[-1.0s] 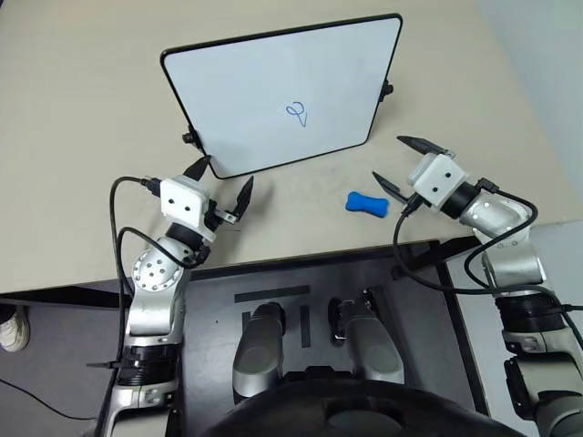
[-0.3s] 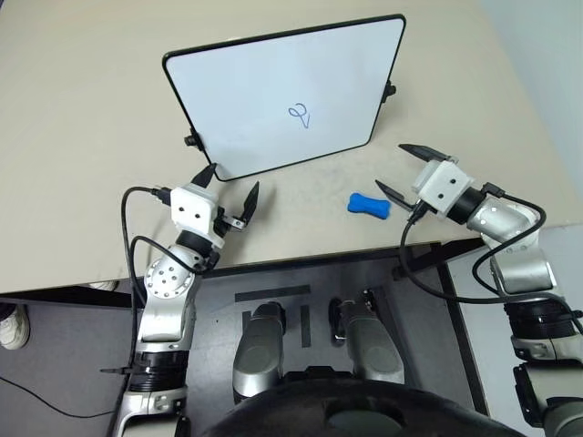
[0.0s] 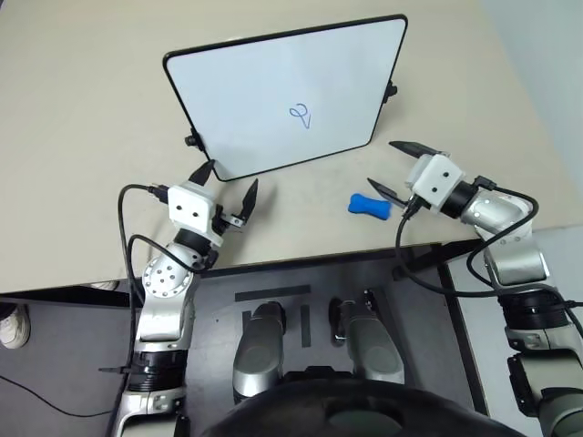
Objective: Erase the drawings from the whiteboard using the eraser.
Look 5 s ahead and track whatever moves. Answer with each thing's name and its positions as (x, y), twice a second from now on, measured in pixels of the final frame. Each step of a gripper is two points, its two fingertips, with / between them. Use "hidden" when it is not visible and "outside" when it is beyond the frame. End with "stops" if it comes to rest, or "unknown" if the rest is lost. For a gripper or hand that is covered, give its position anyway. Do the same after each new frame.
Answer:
blue bone-shaped eraser: (369, 206) (369, 206) (369, 206) (370, 203) (358, 179) (316, 106) (311, 142) (312, 97) (308, 114) (293, 105) (290, 116)
left gripper: (215, 159)/(258, 178) (230, 158)/(271, 177) (233, 160)/(275, 179) (234, 157)/(275, 177) (230, 162)/(271, 182) (228, 153)/(270, 173) (228, 154)/(271, 174) (233, 151)/(276, 172) (233, 153)/(276, 174) (234, 152)/(276, 173) (235, 147)/(278, 168)
right gripper: (388, 143)/(366, 178) (373, 191)/(360, 226) (360, 199)/(349, 232) (364, 199)/(359, 208) (353, 178)/(348, 184) (307, 107)/(304, 116) (303, 143)/(301, 149) (303, 98)/(301, 106) (299, 114)/(297, 122) (285, 106)/(283, 115) (282, 117)/(281, 126)

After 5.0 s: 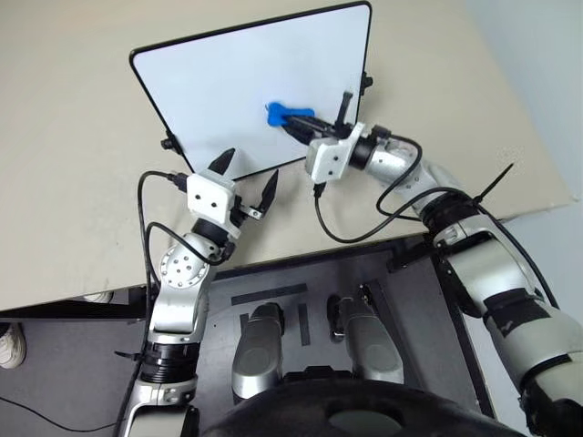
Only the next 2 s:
blue bone-shaped eraser: (290, 116) (293, 128) (280, 110) (302, 147) (368, 202)
left gripper: (235, 147)/(278, 168) (235, 149)/(279, 170) (234, 154)/(277, 174) (234, 160)/(275, 180) (230, 157)/(271, 178)
right gripper: (282, 117)/(281, 126) (285, 130)/(283, 137) (271, 112)/(270, 121) (295, 149)/(293, 157) (362, 201)/(357, 208)

